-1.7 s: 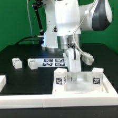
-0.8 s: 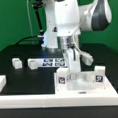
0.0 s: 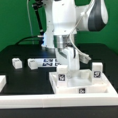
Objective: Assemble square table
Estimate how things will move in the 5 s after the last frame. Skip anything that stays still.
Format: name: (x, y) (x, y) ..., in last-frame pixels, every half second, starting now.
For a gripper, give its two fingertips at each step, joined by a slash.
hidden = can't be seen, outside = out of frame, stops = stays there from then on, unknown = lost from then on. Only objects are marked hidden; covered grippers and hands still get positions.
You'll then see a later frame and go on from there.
white square tabletop: (76, 82) (71, 80) (68, 79) (66, 78) (61, 79) (59, 79) (64, 79) (69, 80) (75, 81) (78, 82) (78, 82)
white table leg: (62, 77) (70, 76) (78, 74) (83, 72) (81, 69) (81, 67) (84, 66) (88, 66) (91, 66) (92, 66) (92, 66)
white table leg: (97, 74) (92, 69) (87, 65) (80, 62) (67, 61) (57, 62) hidden hidden (61, 66) stops
gripper: (68, 77)/(68, 77) (57, 77)/(58, 77) (47, 78)/(48, 78) (44, 80)/(45, 80) (39, 82)/(41, 82) (47, 87)/(48, 87) (50, 88)/(51, 87) (70, 91)/(70, 90) (75, 93)/(75, 92) (79, 93)/(80, 92) (83, 92)/(83, 92)

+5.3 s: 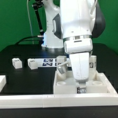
white square tabletop: (79, 81) (77, 83) (77, 82) (76, 82) stops
white table leg: (92, 66) (90, 66) (90, 65) (88, 65) (85, 64) stops
white table leg: (62, 66) (60, 66) (60, 65) (58, 65) (57, 65) stops
gripper: (83, 92)/(83, 92) (83, 92)/(82, 89) (83, 92)/(82, 87) (80, 87)/(79, 82) (55, 59)/(61, 58) (51, 60)/(62, 58) (29, 53)/(46, 52) (23, 55)/(41, 54) (24, 56)/(41, 56) (31, 58)/(47, 56) (29, 64)/(43, 61)

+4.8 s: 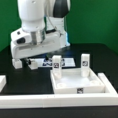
white table leg: (32, 64) (32, 64) (32, 64) (32, 64) (32, 64) (32, 64) (32, 64) (34, 63) (35, 63) (33, 56) (32, 48)
gripper: (31, 64)/(45, 60) (32, 64)/(46, 60) (27, 67)/(41, 63) (27, 67)/(41, 63) (29, 68)/(42, 63) (27, 68)/(40, 63) (27, 68)/(40, 63) (29, 67)/(41, 63) (32, 66)/(38, 64) (32, 65)/(38, 63) (28, 46)/(34, 44)

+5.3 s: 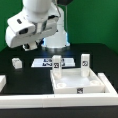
white square tabletop: (76, 81) (76, 81) (76, 81) (76, 81) (76, 81) (76, 81) (76, 81) (76, 81) (76, 81) (76, 81) (79, 80)
white table leg: (85, 64) (85, 64) (85, 64) (85, 64) (85, 64) (85, 64) (85, 64) (85, 64) (84, 64) (85, 63) (90, 64)
white table leg: (57, 65) (57, 65) (57, 65) (57, 65) (57, 65) (57, 65) (57, 65) (57, 65) (56, 65) (57, 65) (61, 64)
white table leg: (31, 45) (38, 31) (53, 39) (61, 44) (71, 49) (94, 57) (94, 61) (94, 66) (95, 70) (95, 72) (97, 74)
gripper: (28, 48)/(34, 46) (34, 32)/(41, 30) (36, 38)/(44, 37) (55, 41)/(64, 40) (56, 42)/(65, 41) (93, 52)/(103, 51) (89, 55)/(98, 54) (90, 61)/(100, 61) (91, 64)/(100, 63) (91, 67)/(100, 67) (93, 69)/(102, 69)

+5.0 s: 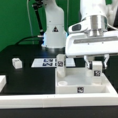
white square tabletop: (79, 80) (79, 81) (79, 81) (79, 81) (79, 81) (79, 81) (79, 81) (79, 82) (79, 83) (78, 83) (78, 83)
white table leg: (90, 64) (90, 64) (90, 64) (90, 64) (90, 64) (90, 64) (90, 64) (90, 65) (91, 66) stops
white table leg: (97, 74) (97, 74) (97, 74) (97, 74) (97, 74) (97, 74) (97, 74) (96, 75) (96, 76) (96, 77) (96, 77)
gripper: (93, 69)/(102, 69) (92, 70)/(103, 70) (87, 70)/(107, 70) (87, 70)/(108, 69) (86, 68)/(106, 67) (84, 68)/(104, 67) (90, 67)/(98, 67) (93, 68)/(99, 69) (95, 70)/(96, 72) (93, 68)/(102, 72) (85, 70)/(102, 73)

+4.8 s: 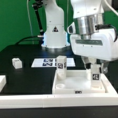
white square tabletop: (78, 83) (78, 83) (78, 84) (80, 84) (81, 85) (81, 86) stops
white table leg: (62, 66) (62, 66) (62, 66) (62, 67) (62, 68) stops
white table leg: (96, 77) (96, 77) (96, 77) (98, 77) (99, 78) (100, 79) (100, 80) (100, 80) (99, 79) (101, 80) (100, 80)
gripper: (90, 69)/(103, 72) (86, 73)/(108, 74) (90, 73)/(103, 74) (92, 73)/(99, 75) (94, 73)/(95, 76) (93, 72)/(105, 77) (90, 73)/(110, 76) (90, 75)/(108, 76) (94, 75)/(103, 76) (99, 74)/(102, 78) (101, 74)/(102, 78)

